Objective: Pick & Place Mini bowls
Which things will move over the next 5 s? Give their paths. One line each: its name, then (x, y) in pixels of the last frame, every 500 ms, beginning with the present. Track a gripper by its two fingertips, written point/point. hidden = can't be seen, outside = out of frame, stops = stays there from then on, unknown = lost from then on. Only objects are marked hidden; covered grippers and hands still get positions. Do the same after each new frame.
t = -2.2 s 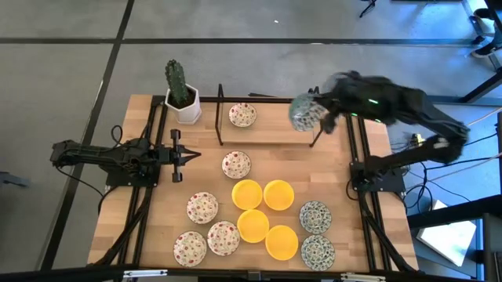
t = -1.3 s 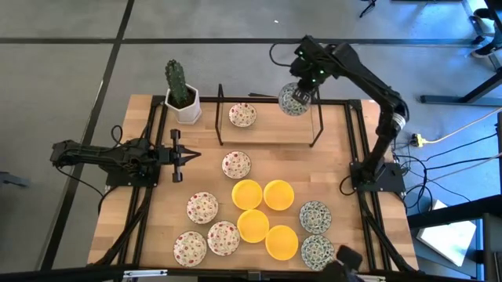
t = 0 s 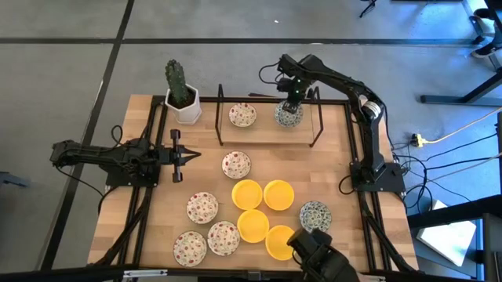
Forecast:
robot's left gripper: (201, 154)/(201, 154) (201, 154)/(201, 154) (201, 154)/(201, 154) (201, 154)/(201, 154) (201, 154)/(201, 154) (201, 154)/(201, 154) (201, 152)/(201, 152) (201, 151)/(201, 152) (201, 151)/(201, 152) (191, 136)/(191, 136) (191, 135)/(191, 135)
robot's right gripper: (292, 105)/(292, 105) (294, 108)/(294, 107) (296, 109)/(297, 106) (295, 101)/(298, 96) (290, 102)/(290, 101) (331, 140)/(331, 140) (325, 163)/(325, 163) (316, 167)/(316, 167) (311, 170)/(311, 170) (299, 157)/(299, 157) (279, 171)/(279, 170)

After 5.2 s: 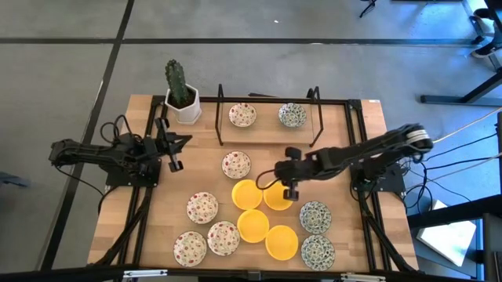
yellow mini bowl: (278, 195) (278, 195) (278, 195) (278, 195) (278, 195) (285, 193) (293, 190) (302, 188) (307, 185) (294, 168) (272, 143)
robot's right gripper: (276, 180)/(276, 176) (276, 186)/(276, 175) (278, 188)/(278, 177) (279, 187)/(280, 177) (278, 185)/(279, 178) (278, 182)/(278, 181) (275, 172)/(275, 171) (304, 171)/(304, 170) (307, 169)/(307, 169) (300, 155)/(300, 154) (272, 119)/(272, 119)

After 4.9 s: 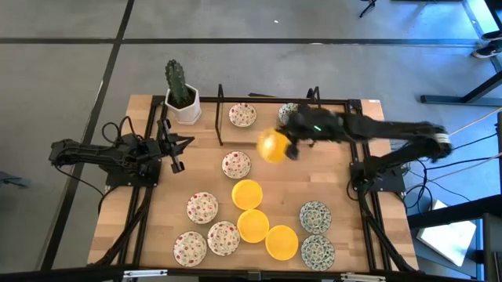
yellow mini bowl: (273, 146) (268, 134) (265, 132) (266, 129) (266, 130) (267, 127) hidden (267, 126) stops
robot's right gripper: (276, 126)/(276, 126) (268, 119)/(268, 119) (267, 121)/(267, 121) (269, 118)/(269, 118) (269, 119)/(270, 117) (271, 114)/(273, 110) (266, 116)/(267, 112) (262, 143)/(262, 142) (312, 166)/(312, 165) (303, 190)/(303, 190) (318, 189)/(318, 189)

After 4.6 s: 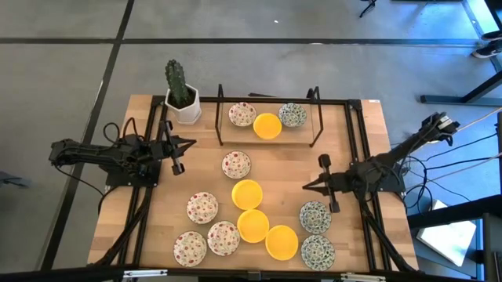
robot's right gripper: (304, 188)/(304, 188) (321, 190)/(321, 189) (322, 190)/(321, 189) (319, 191)/(319, 190) (318, 191)/(318, 191) (306, 187)/(306, 186) (308, 209)/(308, 205) (312, 209)/(313, 196) (315, 210)/(315, 198) (313, 210)/(313, 200) (312, 206)/(312, 205)

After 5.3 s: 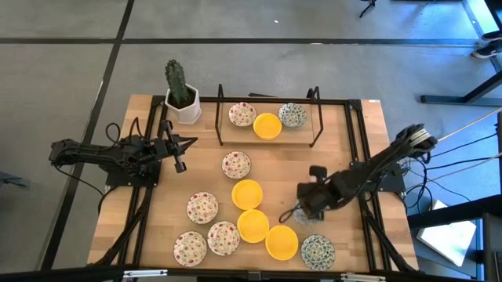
blue patterned mini bowl: (308, 209) (312, 165) (307, 127) (293, 109) (289, 104) (289, 104) (292, 110) (293, 113) stops
robot's right gripper: (304, 197)/(304, 196) (308, 150)/(308, 149) (320, 114)/(321, 113) (299, 73)/(299, 73) (292, 88)/(292, 87) (297, 98)/(298, 97) (298, 102)/(298, 102) (299, 106)/(299, 105) (298, 107)/(300, 106) (297, 107)/(300, 104) (296, 100)/(300, 96)

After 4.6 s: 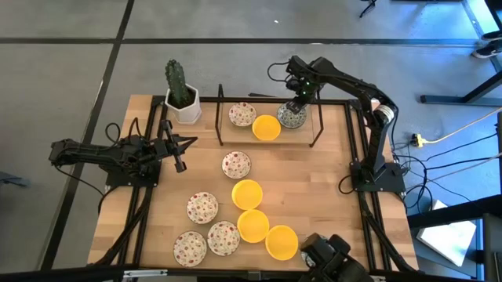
robot's right gripper: (298, 106)/(301, 103) (294, 98)/(297, 94) (292, 99)/(292, 99) (295, 101)/(295, 101) (296, 103)/(296, 103) (305, 106)/(305, 106) (303, 111)/(303, 111) (307, 113)/(307, 113) stops

